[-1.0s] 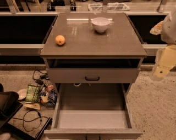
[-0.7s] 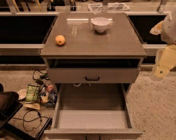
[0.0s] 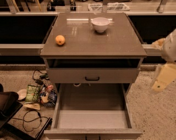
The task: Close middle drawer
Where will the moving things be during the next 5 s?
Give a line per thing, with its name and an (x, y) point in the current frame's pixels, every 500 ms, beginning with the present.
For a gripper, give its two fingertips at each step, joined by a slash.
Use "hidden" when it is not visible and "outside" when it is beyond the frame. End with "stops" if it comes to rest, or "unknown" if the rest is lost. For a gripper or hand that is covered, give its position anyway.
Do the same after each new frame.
gray drawer with black handle: (93, 110) (93, 110) (93, 110) (93, 110) (93, 110) (93, 110) (93, 110) (93, 110) (93, 110) (93, 105) (92, 99)
robot gripper: (152, 45)/(154, 91) (148, 69)/(148, 114) (145, 86)/(143, 127) (144, 99)/(139, 136) (142, 109)/(137, 138) (141, 115)/(136, 139) outside outside (129, 139)/(130, 139) (123, 134)/(125, 139) (122, 129)/(122, 136)

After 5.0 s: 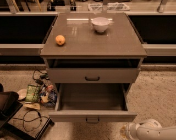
gray drawer with black handle: (92, 99) (92, 99) (92, 97) (92, 95) (92, 94) (92, 92) (92, 90) (92, 88) (92, 86) stops
robot gripper: (122, 129)/(122, 136) (120, 127)/(121, 133) (116, 122)/(118, 128) (116, 117)/(118, 122) (118, 111)/(119, 116) (119, 108)/(120, 113) (120, 105)/(120, 110) (120, 101)/(121, 106) (121, 97)/(122, 102) (122, 96)/(123, 100) (126, 98)/(127, 103)

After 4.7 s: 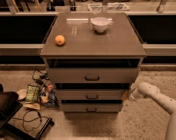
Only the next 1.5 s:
robot gripper: (122, 96)/(123, 100) (128, 100)/(129, 104) (139, 105)/(140, 110) (149, 109)/(149, 115)

